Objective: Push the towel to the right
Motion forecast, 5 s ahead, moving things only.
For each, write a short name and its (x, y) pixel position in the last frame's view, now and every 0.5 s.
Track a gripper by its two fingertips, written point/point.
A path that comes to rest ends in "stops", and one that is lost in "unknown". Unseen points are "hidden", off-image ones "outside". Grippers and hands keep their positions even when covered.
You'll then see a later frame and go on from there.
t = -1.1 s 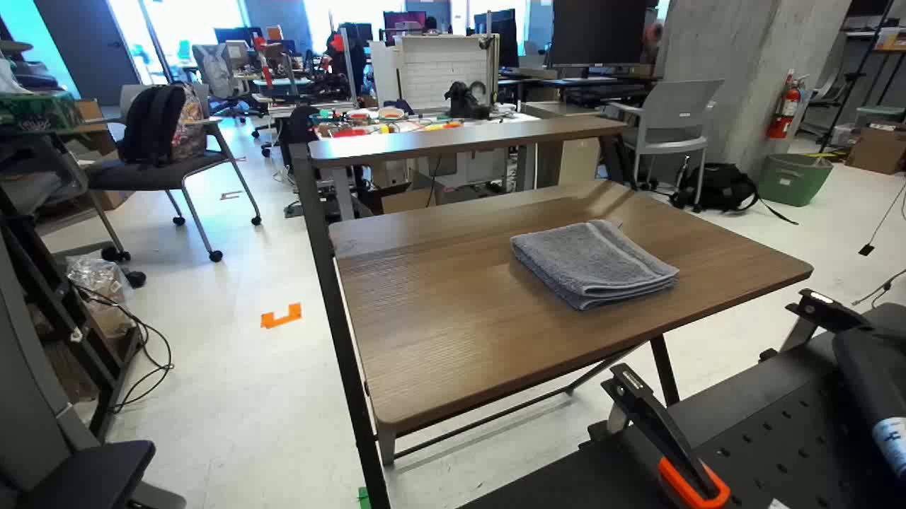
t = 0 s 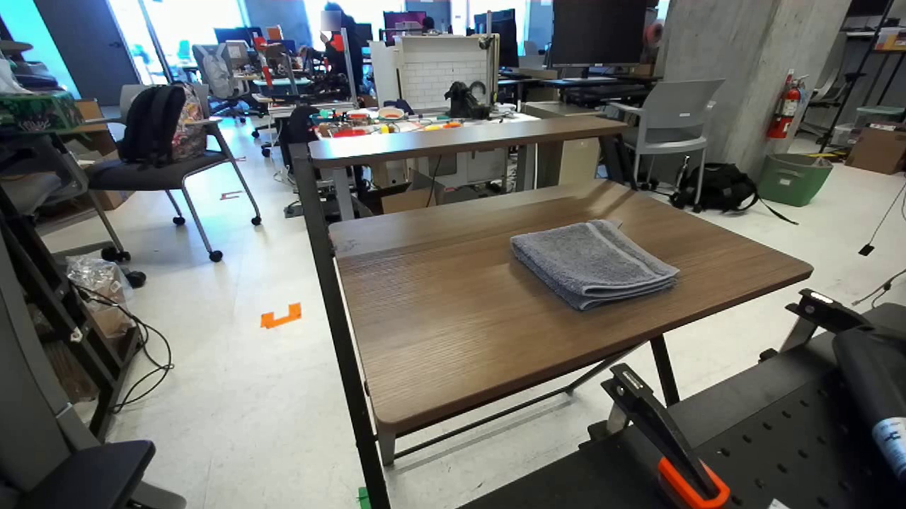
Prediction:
gripper: outside outside outside (832, 2)/(758, 13) (777, 52)/(711, 64) (715, 119)/(657, 130) (674, 183)/(623, 199) (643, 223)/(598, 241) (639, 248)/(599, 269) (642, 256)/(606, 278) (632, 255)/(598, 278)

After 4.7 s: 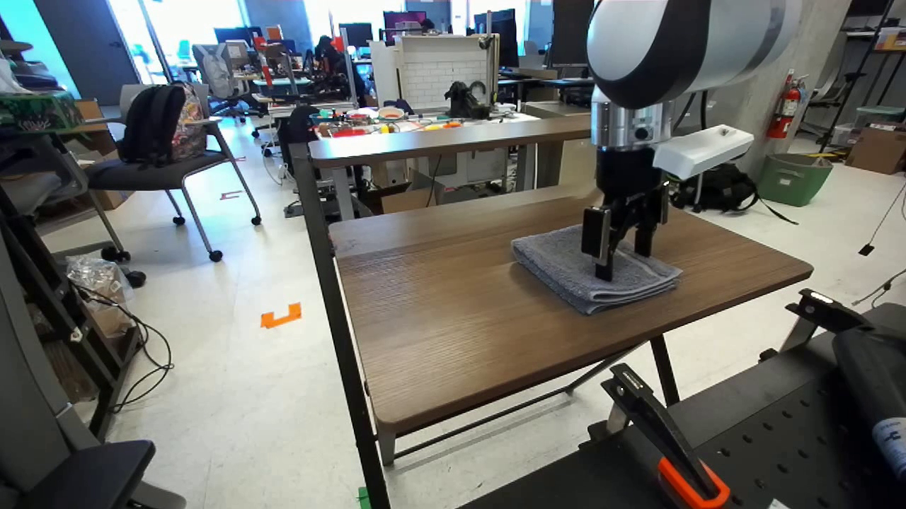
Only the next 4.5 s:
folded gray towel: (596, 266) (577, 263) (571, 261) (566, 258) (562, 246) (582, 235) (607, 226) (618, 223) (628, 221) (637, 219)
gripper: (641, 255)/(606, 278) (623, 252)/(589, 274) (587, 233)/(553, 253) (570, 234)/(537, 253) (568, 223)/(535, 241) (590, 217)/(554, 230) (621, 211)/(583, 219) (650, 212)/(610, 216) (655, 201)/(613, 204) (658, 192)/(615, 195)

